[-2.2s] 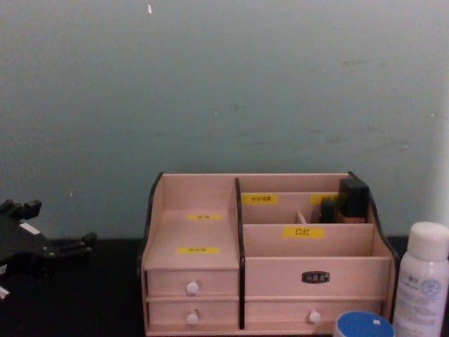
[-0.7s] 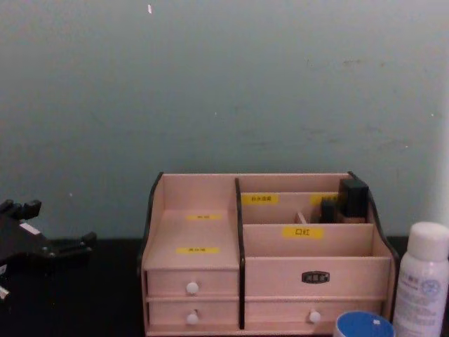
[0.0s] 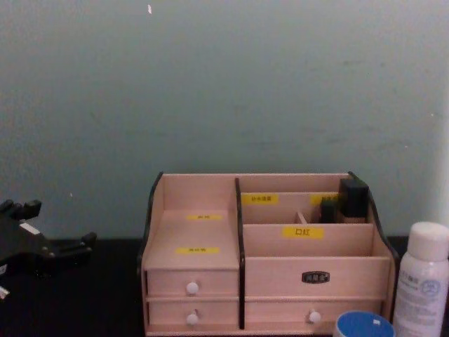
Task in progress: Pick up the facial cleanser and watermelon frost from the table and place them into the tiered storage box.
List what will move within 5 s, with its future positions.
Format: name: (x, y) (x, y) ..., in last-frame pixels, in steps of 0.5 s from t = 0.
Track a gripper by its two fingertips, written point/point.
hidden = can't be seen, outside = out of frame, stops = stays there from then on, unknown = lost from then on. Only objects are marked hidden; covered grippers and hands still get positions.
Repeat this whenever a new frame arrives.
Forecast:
robot's right gripper: (438, 243)/outside (438, 243)/outside (438, 243)/outside (438, 243)/outside (447, 248)/outside outside outside (418, 299)/outside (398, 288)/(445, 264) (399, 286)/(444, 264) (407, 281)/(435, 267)

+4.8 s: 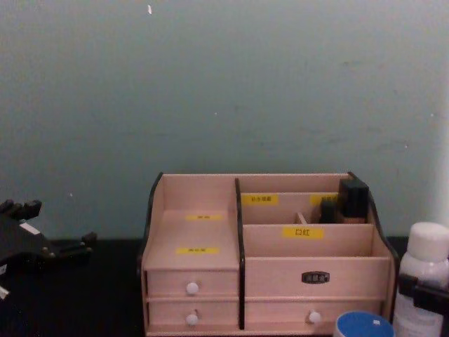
white spray bottle: (422, 286) (424, 285) (431, 240) (396, 190) (351, 158) (315, 150) (294, 154) (289, 169) (285, 185) (281, 198) (281, 200)
robot's right gripper: (405, 282)/(437, 267) (409, 279)/(437, 265) (422, 220)/outside (387, 167)/(413, 157) (333, 138)/(357, 130) (297, 132)/(320, 124) (279, 138)/(302, 131) (272, 150)/(294, 143) (268, 173)/(290, 165) (268, 191)/(290, 182) (267, 195)/(290, 186)

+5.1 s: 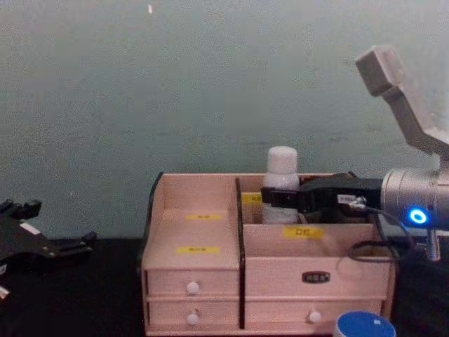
clear jar with blue lid: (364, 331) (364, 331) (364, 331) (364, 331) (364, 331) (364, 331) (364, 331) (364, 331) (364, 331) (361, 326) (353, 313)
robot's right gripper: (267, 195)/(290, 186) (262, 199)/(297, 185) (263, 183)/(301, 168) (284, 198)/(322, 179) (327, 280)/(366, 250) outside/(397, 306) outside/(400, 318) outside/(389, 316) outside/(381, 314) outside/(381, 316) outside/(375, 320)

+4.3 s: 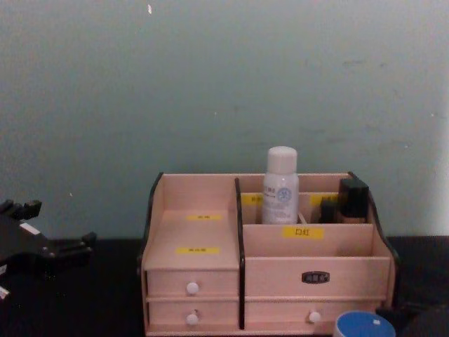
clear jar with blue lid: (364, 331) (356, 318) (348, 305) (340, 291) (290, 251) (240, 210) (206, 193) (196, 211) (194, 212) (193, 214) (193, 216)
robot's right gripper: outside/(381, 316) outside/(377, 319) outside/(375, 318) (326, 279)/(353, 255) (278, 214)/(305, 195) (218, 172)/(246, 157) (188, 181)/(216, 168) (183, 199)/(210, 186) (182, 202)/(209, 189) (178, 204)/(214, 187) (177, 205)/(215, 187)

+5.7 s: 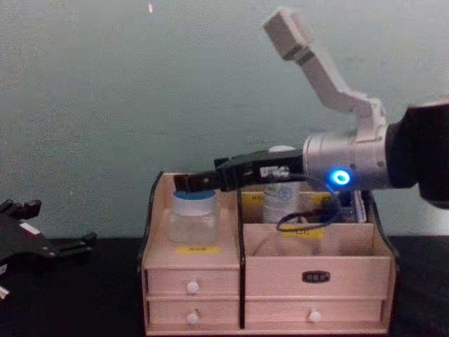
robot's right gripper: (179, 183)/(217, 165) (211, 132)/(251, 118) (283, 124)/(323, 112) (355, 145)/(398, 134) (406, 179)/outside (421, 223)/outside (423, 245)/outside stops

